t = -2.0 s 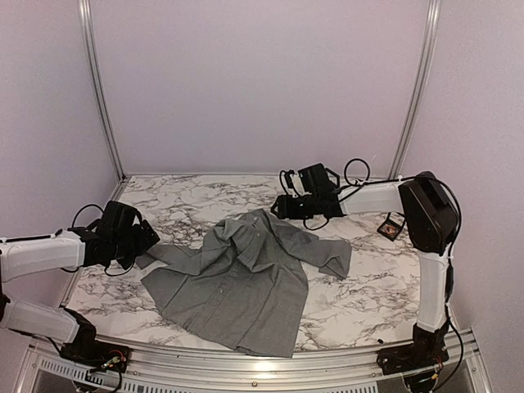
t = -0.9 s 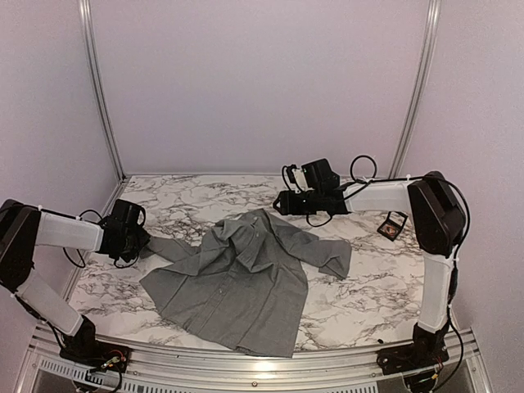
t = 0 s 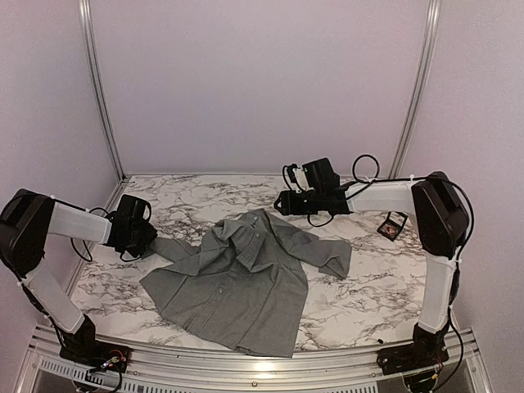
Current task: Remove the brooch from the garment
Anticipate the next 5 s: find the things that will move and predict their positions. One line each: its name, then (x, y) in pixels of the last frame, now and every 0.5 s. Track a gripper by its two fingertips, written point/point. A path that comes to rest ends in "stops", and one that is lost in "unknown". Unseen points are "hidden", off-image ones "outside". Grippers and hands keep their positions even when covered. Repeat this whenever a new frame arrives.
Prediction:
gray button-up shirt: (242, 280) (240, 280) (237, 278) (237, 272) (238, 266) (239, 263) stops
robot's left gripper: (145, 243)/(151, 234) (137, 228)/(138, 227) (119, 204)/(120, 204) (107, 192)/(107, 191) (117, 156)/(117, 156) (128, 143)/(129, 143) (128, 149)/(128, 149) (128, 166)/(140, 156) (121, 170)/(141, 154) (137, 222)/(160, 207) (163, 262)/(187, 248)
robot's right gripper: (274, 206)/(289, 206) (269, 208)/(284, 205) (267, 217)/(283, 214) (272, 219)/(279, 217) (309, 211)/(309, 211) (314, 214)/(314, 214) (327, 218)/(327, 218) (326, 216)/(333, 216) (308, 209)/(327, 208) (286, 234)/(306, 228) (257, 301)/(275, 286)

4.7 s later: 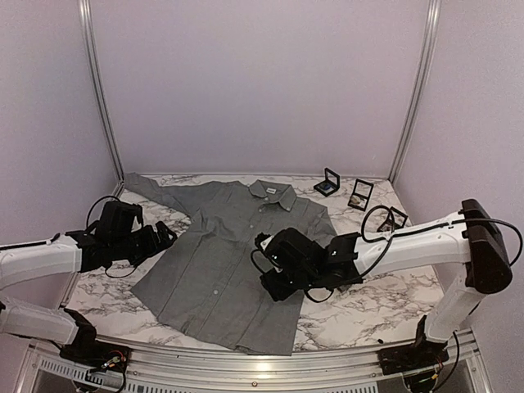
gray button-up shirt: (242, 260) (241, 260) (239, 261) (236, 266) stops
robot's left gripper: (152, 250)/(175, 235) (165, 277)/(188, 262) (153, 284)/(172, 263) (142, 290)/(161, 268) (151, 230)/(177, 215) (176, 191)/(204, 182) (183, 191)/(208, 180) stops
robot's right gripper: (264, 283)/(282, 270) (260, 314)/(277, 300) (256, 317)/(274, 304) (253, 332)/(271, 318) (255, 273)/(281, 262) (286, 203)/(316, 205) (294, 235)/(313, 234) (300, 244)/(309, 243) (315, 237)/(315, 237) (350, 237)/(350, 237) (366, 242)/(371, 243)

